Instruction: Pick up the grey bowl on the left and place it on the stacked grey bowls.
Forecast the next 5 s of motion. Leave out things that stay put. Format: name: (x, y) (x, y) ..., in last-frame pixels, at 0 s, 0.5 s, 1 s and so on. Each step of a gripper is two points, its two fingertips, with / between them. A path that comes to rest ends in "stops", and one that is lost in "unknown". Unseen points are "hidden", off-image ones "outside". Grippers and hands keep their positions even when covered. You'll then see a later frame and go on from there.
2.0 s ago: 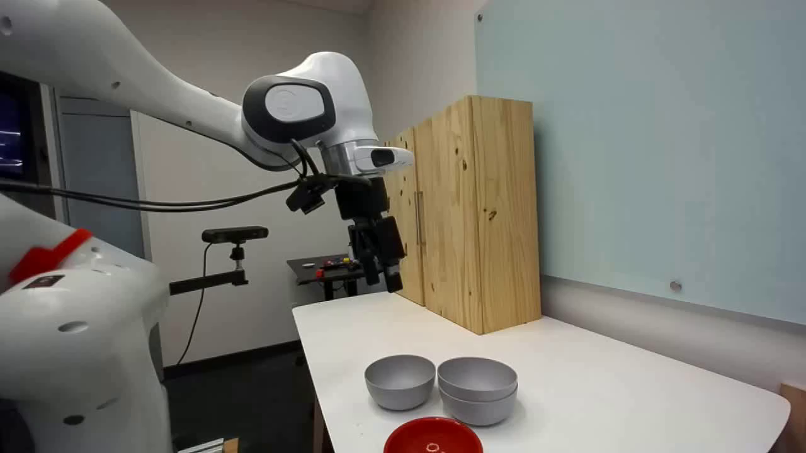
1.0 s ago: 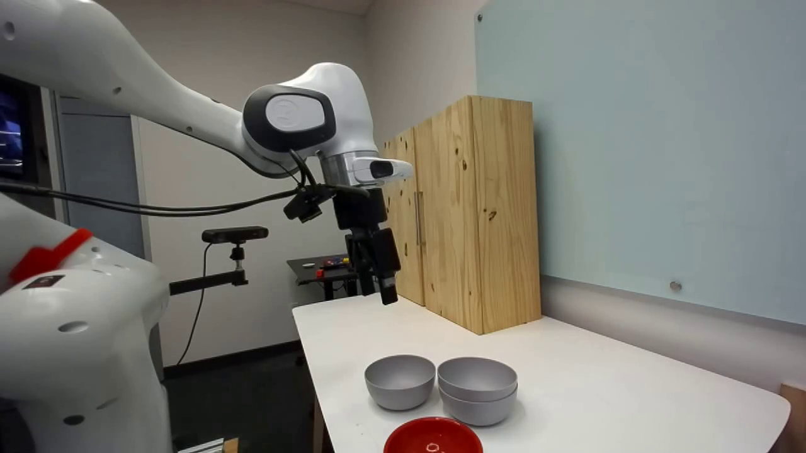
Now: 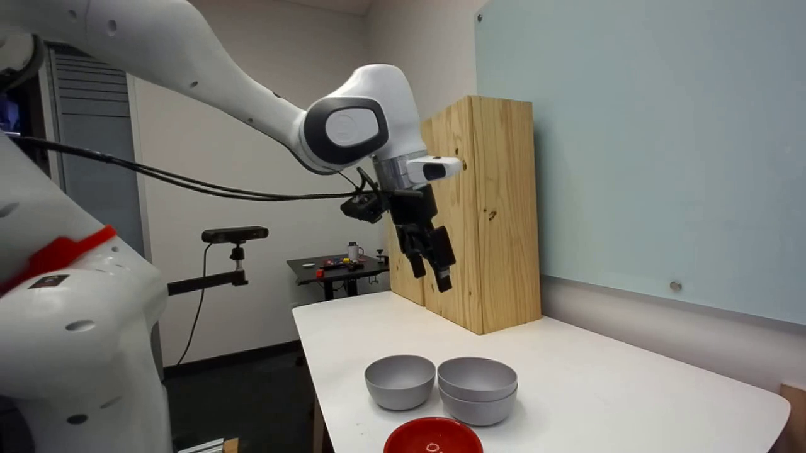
gripper: (447, 286)/(423, 275) (433, 332)/(415, 310) (432, 362)/(415, 338) (422, 392)/(405, 362) (426, 401)/(405, 374) (424, 399)/(402, 374) (422, 400)/(401, 376) (413, 413)/(397, 391) (405, 417)/(400, 410) (408, 411)/(406, 408) (416, 391)/(414, 388)

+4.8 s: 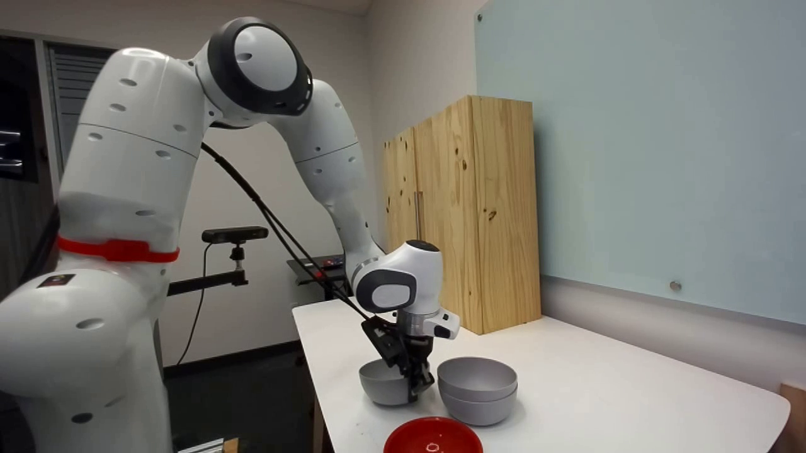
grey bowl: (394, 381) (402, 366) (408, 341) (425, 324) (443, 313) (462, 314) (470, 324) (469, 335) (468, 340) (469, 344) (471, 347)
gripper: (412, 400)/(410, 397) (420, 382)/(418, 379) (423, 357)/(421, 354) (441, 332)/(439, 330) (463, 325)/(461, 323) (482, 328)/(480, 326) (489, 341)/(487, 338) (485, 356)/(483, 353) (482, 364)/(480, 360) (481, 367)/(479, 364) (488, 369)/(486, 365)

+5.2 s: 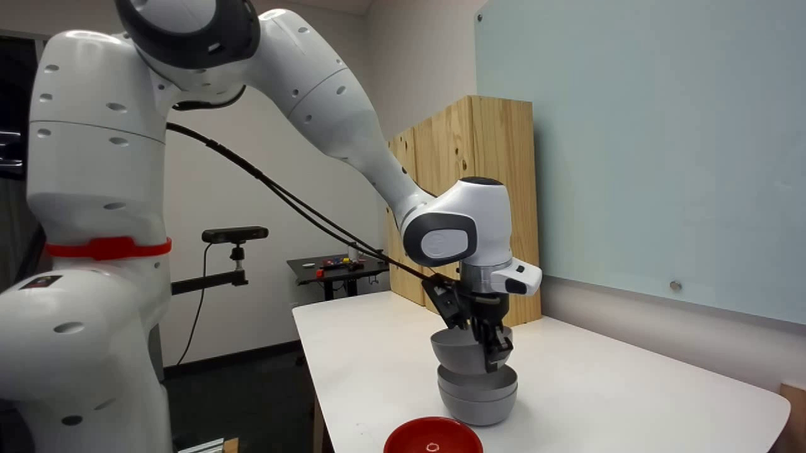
grey bowl: (471, 349) (477, 354) (477, 362) (479, 377) stops
gripper: (492, 370)/(489, 367) (498, 375)/(495, 372) (496, 383)/(493, 378) (501, 388)/(485, 366) (504, 381)/(482, 353) (495, 359)/(473, 337) (484, 324)/(464, 314) (460, 294)/(442, 290) (430, 282)/(416, 282) (412, 286)/(401, 286) (411, 287)/(400, 286)

